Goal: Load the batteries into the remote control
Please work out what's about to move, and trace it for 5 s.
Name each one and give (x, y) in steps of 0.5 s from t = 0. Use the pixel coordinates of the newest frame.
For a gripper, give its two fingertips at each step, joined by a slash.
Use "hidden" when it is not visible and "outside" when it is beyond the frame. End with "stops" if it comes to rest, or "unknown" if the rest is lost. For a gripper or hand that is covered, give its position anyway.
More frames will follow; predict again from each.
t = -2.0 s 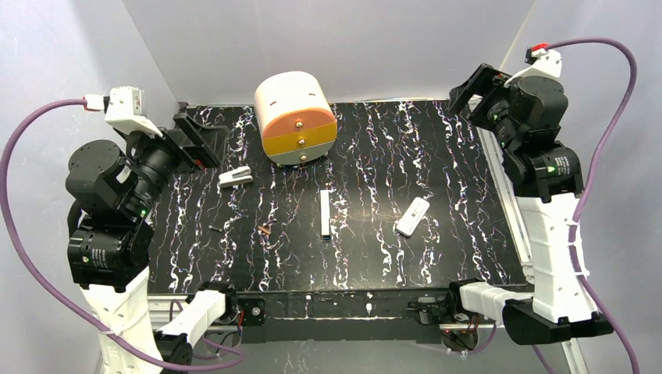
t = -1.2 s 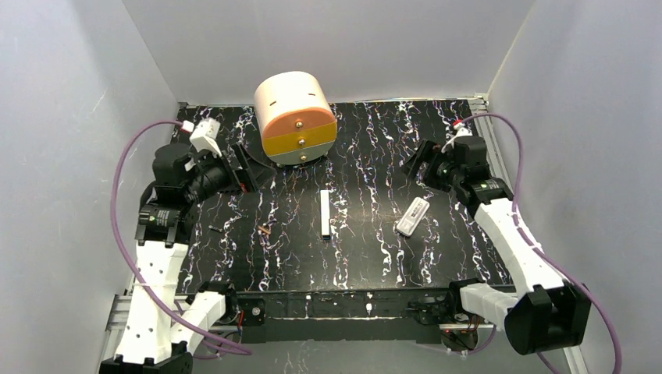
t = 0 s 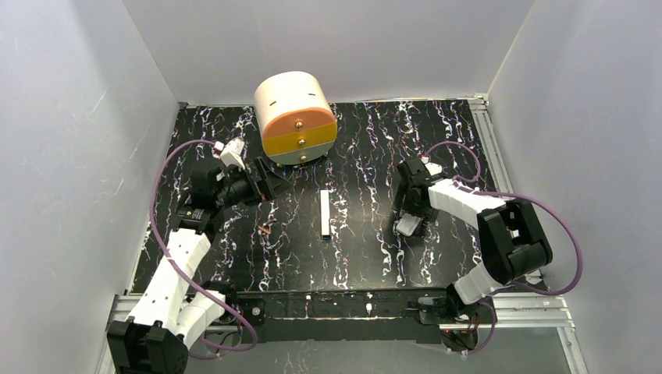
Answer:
white remote control: (413, 216) (413, 216) (389, 209) (384, 214) (380, 213) (379, 214) (359, 209) (358, 213) (358, 217) stops
robot's left gripper: (273, 190)/(293, 184) (290, 200)/(310, 195) (325, 213)/(346, 211) (349, 216)/(368, 214) (359, 213)/(368, 212) (367, 214)/(370, 214) (351, 206)/(353, 205) (348, 213)/(351, 212) stops
robot's right gripper: (402, 210)/(424, 218) (407, 211)/(422, 217) (383, 201)/(392, 213) (377, 204)/(379, 219) (372, 205)/(375, 220) (372, 202)/(377, 226) (371, 198)/(384, 207) (369, 211)/(378, 215) stops

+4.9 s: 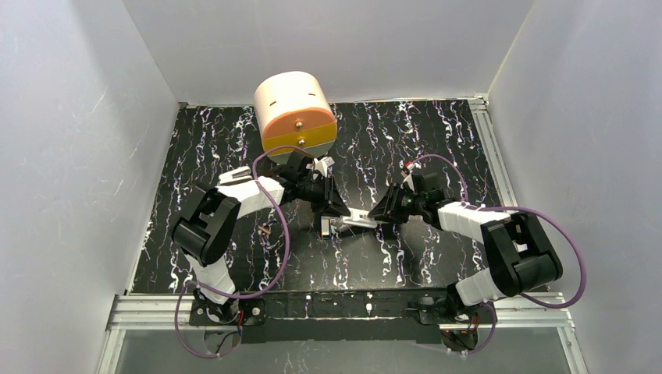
robot's left gripper: (346, 216)/(349, 215) (349, 219)/(352, 218) (350, 221)/(354, 220) (348, 219)/(351, 218) (347, 219)/(351, 218) (347, 220)/(351, 219) (347, 221)/(350, 220) (346, 222)/(350, 220) (345, 224)/(349, 222) (342, 229)/(345, 227) (346, 223)/(350, 222)

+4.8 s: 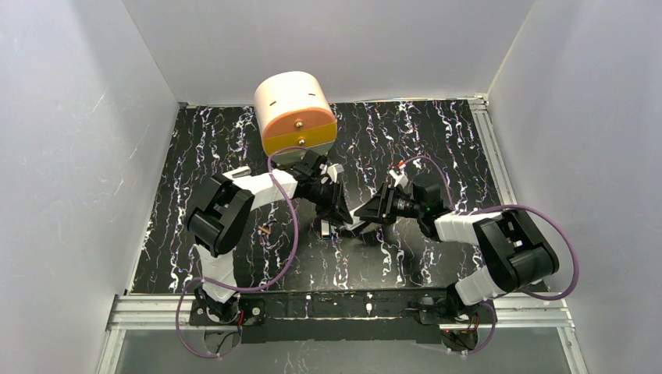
white remote control: (357, 219) (357, 217) (356, 221) (357, 220) (347, 225) (348, 218) (352, 217) (347, 208) (348, 202) (349, 196) (350, 201)
small white battery cover: (364, 213) (364, 212) (364, 215) (365, 215) (355, 220) (356, 213) (362, 213) (356, 204) (358, 199) (360, 194) (360, 201)
robot's left gripper: (346, 223)/(350, 222) (344, 225)/(348, 224) (342, 232)/(345, 231) (345, 227)/(348, 226) (339, 234)/(346, 231) (345, 224)/(348, 223) (349, 223)/(352, 222) (344, 213)/(346, 213) (339, 213)/(341, 212) (338, 200)/(343, 194) (344, 191)/(346, 189)
robot's right gripper: (355, 212)/(360, 216) (363, 206)/(373, 208) (364, 211)/(377, 213) (360, 206)/(372, 215) (361, 213)/(367, 223) (366, 211)/(380, 227) (360, 202)/(374, 218) (354, 196)/(356, 200) (354, 200)/(354, 201) (359, 192)/(359, 194) (361, 188)/(361, 190)

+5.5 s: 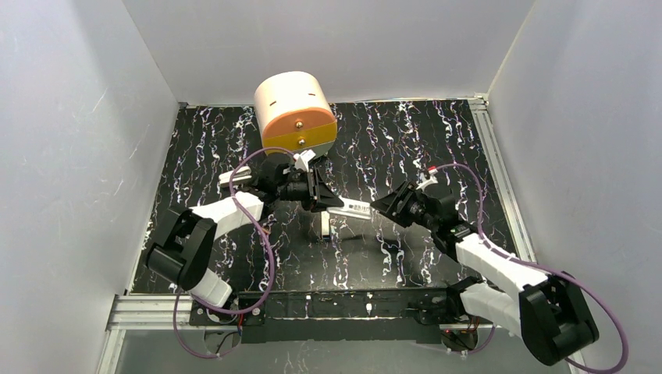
white remote control: (350, 209) (345, 221) (345, 226) (344, 226) (344, 226) (343, 226) (342, 226) (341, 225) (342, 226) (340, 228) (342, 219)
small white battery cover: (360, 210) (355, 223) (354, 228) (354, 228) (354, 228) (353, 228) (352, 226) (351, 222) (375, 221) (383, 220) hidden
robot's left gripper: (341, 206)/(343, 203) (338, 223)/(341, 220) (336, 222)/(340, 220) (336, 223)/(339, 221) (335, 223)/(339, 221) (335, 222)/(338, 221) (331, 224)/(336, 222) (330, 223)/(335, 221) (332, 223)/(338, 221) (330, 222)/(335, 222) (336, 212)/(339, 215)
robot's right gripper: (372, 203)/(380, 210) (365, 214)/(370, 217) (357, 223)/(362, 226) (354, 222)/(360, 226) (353, 224)/(361, 228) (352, 222)/(358, 227) (352, 220)/(357, 225) (354, 217)/(359, 222) (366, 203)/(373, 209) (370, 208)/(380, 212) (352, 221)/(360, 212)

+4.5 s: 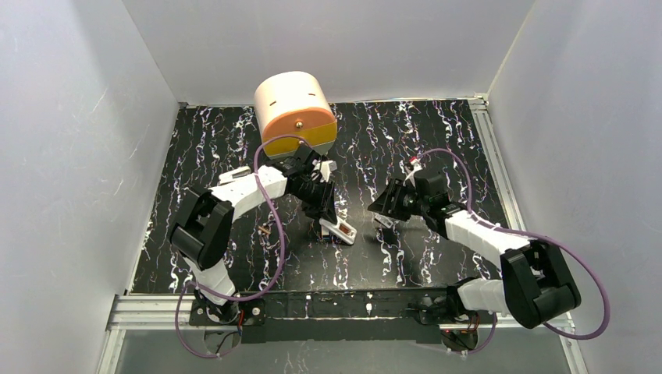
white remote control: (339, 228) (342, 218) (334, 225) (334, 200) (319, 192) (304, 185) (270, 190) (224, 206) hidden hidden hidden
robot's left gripper: (330, 222)/(335, 222) (336, 212)/(339, 215) (333, 218)/(334, 222) (340, 195)/(346, 204) (340, 170)/(346, 173) (338, 166)/(340, 167) (261, 171)/(267, 170) (199, 182)/(206, 180) (183, 186)/(191, 184) (177, 187)/(185, 185) (173, 188)/(181, 185)
robot's right gripper: (369, 207)/(379, 211) (349, 225)/(357, 215) (342, 248)/(342, 243) (336, 227)/(336, 224) (332, 211)/(332, 209) (330, 209)/(331, 203) (322, 199)/(335, 199) (277, 227)/(287, 225) (260, 238)/(267, 236) (259, 238)/(264, 236) (255, 238)/(260, 236)

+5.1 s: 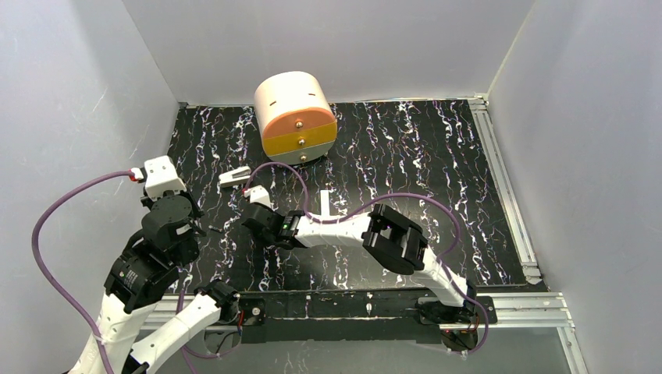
robot's left gripper: (173, 188)/(181, 185) (173, 188)/(181, 185) (172, 187)/(181, 185) (173, 188)/(181, 185) (174, 188)/(182, 186) (176, 188)/(184, 186) (175, 189)/(183, 186) (175, 189)/(183, 186) (173, 187)/(181, 185) (188, 183)/(196, 182) (295, 193)/(300, 195)
robot's right gripper: (255, 238)/(259, 236) (255, 236)/(259, 234) (254, 240)/(258, 237) (254, 239)/(256, 237) (251, 240)/(255, 237) (248, 240)/(254, 237) (250, 241)/(256, 238) (248, 241)/(254, 237) (253, 240)/(254, 239) (268, 235)/(269, 234) (344, 207)/(344, 207)

